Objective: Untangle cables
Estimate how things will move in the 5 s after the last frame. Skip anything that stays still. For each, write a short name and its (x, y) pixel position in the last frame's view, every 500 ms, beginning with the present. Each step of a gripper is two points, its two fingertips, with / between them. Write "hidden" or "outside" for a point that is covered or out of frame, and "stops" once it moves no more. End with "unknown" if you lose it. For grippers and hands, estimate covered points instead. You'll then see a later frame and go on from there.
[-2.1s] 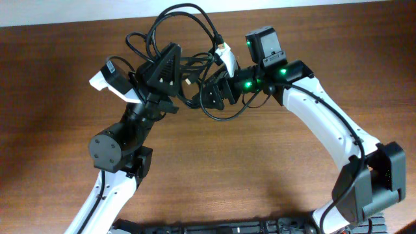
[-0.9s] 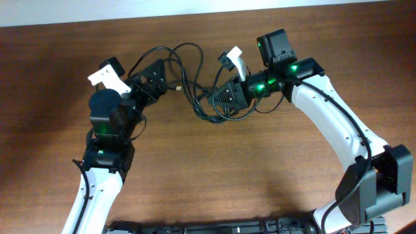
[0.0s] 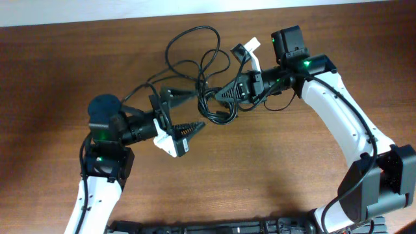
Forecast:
long black cable: (198, 79) (198, 83) (188, 84) (186, 81) (182, 95) (195, 104) (208, 112) (221, 121) (226, 124) (231, 126) (237, 128)
black cable with gold plug: (203, 90) (201, 95) (195, 94) (195, 91) (194, 96) (205, 106) (216, 117) (228, 127) (230, 130) (233, 131) (239, 133)
black cable with silver plug: (214, 93) (212, 98) (208, 95) (207, 92) (203, 91) (213, 100) (224, 110) (235, 119) (237, 120) (241, 121) (245, 124)
robot's left gripper: (199, 93)/(205, 123) (207, 109)/(209, 129) (212, 114)/(213, 120) (210, 111)/(210, 113) (206, 94)/(206, 95) (219, 97)/(219, 98) (228, 103)/(228, 103) (216, 84)/(230, 122) (213, 104)/(220, 131) (225, 108)/(232, 123) (229, 110)/(233, 130)
robot's right gripper: (216, 97)/(216, 97) (210, 102)/(210, 102) (208, 104)/(208, 104) (207, 107)/(206, 105) (229, 89)/(244, 79) (256, 114)/(264, 77) (255, 106)/(255, 106) (256, 110)/(256, 109) (253, 115)/(253, 115) stops

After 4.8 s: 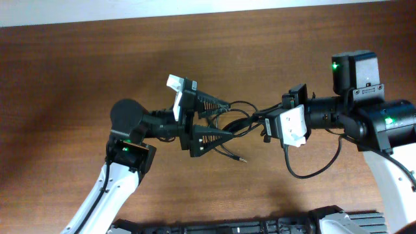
long black cable: (234, 127) (243, 131) (245, 132) (227, 117) (213, 103) (204, 95) (194, 90) (195, 97) (184, 96) (161, 125) (179, 150)
black cable with gold plug: (235, 131) (246, 137) (251, 139) (236, 130) (220, 124) (212, 121) (205, 117) (206, 122) (197, 133) (182, 135) (181, 131)
black cable with silver plug: (243, 122) (250, 127) (253, 130) (240, 116) (229, 103) (221, 97) (209, 90) (211, 99) (216, 114) (212, 120) (211, 120)
robot's left gripper: (230, 107)/(232, 136) (226, 110)/(232, 123) (245, 106)/(253, 129) (243, 111)/(243, 111) (213, 72)/(213, 72) (202, 58)/(202, 59) (180, 50)/(180, 50) (200, 65)/(200, 65) (189, 64)/(189, 64) (141, 35)/(155, 38) (132, 121)/(165, 120)
robot's right gripper: (255, 116)/(255, 116) (253, 116)/(253, 116) (250, 121)/(250, 120) (250, 117)/(250, 116) (263, 142)/(261, 120) (248, 113)/(266, 85) (208, 104)/(229, 73) (206, 71)/(237, 53) (250, 82)/(280, 74) (266, 84)/(297, 80) (261, 84)/(290, 80)

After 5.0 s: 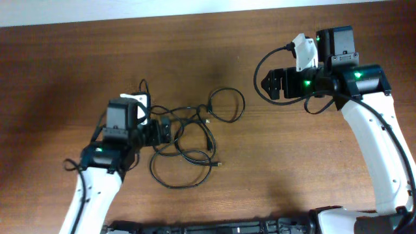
black cable with gold plug: (181, 131) (179, 130) (228, 130) (310, 130) (393, 131) (400, 137) (391, 144) stops
black cable with silver plug: (211, 120) (211, 120) (211, 120) (211, 120) (212, 119) (212, 119) (212, 119) (212, 119) (212, 119) (232, 117) (337, 94)
robot's left gripper: (137, 125)/(169, 123) (97, 133)/(139, 143) stops
robot's right gripper: (263, 84)/(292, 80) (216, 116)/(228, 86) (185, 113)/(185, 112) outside outside outside (402, 83)/outside (250, 89)/(276, 87) (190, 133)/(212, 119) (214, 128)/(214, 128) (350, 45)/(350, 45)

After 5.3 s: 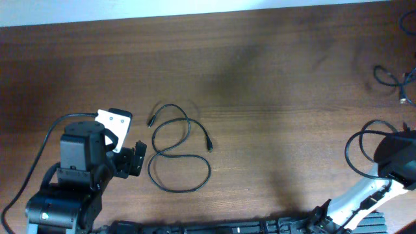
long black cable: (179, 150) (179, 150) (179, 150) (179, 150) (178, 151) (174, 161) (200, 146) (273, 94) (345, 43) (341, 47) (313, 60)
black cable with silver plug: (400, 81) (386, 96) stops
robot's right gripper: outside outside (346, 59)/(377, 68) (205, 96)/(231, 83) (166, 155)/(190, 140) (154, 168)/(175, 153) (161, 184)/(163, 182) (248, 51)/(248, 51) outside (346, 8)/(346, 8) (311, 39)/(337, 43)

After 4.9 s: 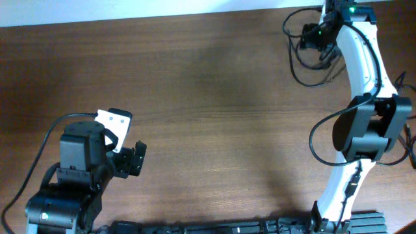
long black cable: (315, 60) (306, 62) stops
robot's left gripper: (96, 134)/(138, 144) (96, 134)/(138, 144) (96, 134)/(138, 144) (96, 134)/(138, 143) (96, 133)/(138, 143) (96, 133)/(138, 143) (96, 133)/(138, 143) (96, 133)/(138, 143) (109, 129)/(149, 140) (112, 135)/(148, 137) (113, 137)/(148, 138)
robot's right gripper: (303, 43)/(328, 47) (314, 51)/(351, 57) (288, 41)/(325, 43) (284, 85)/(320, 86) (291, 114)/(322, 114) (306, 123)/(340, 126) (302, 124)/(336, 125) stops

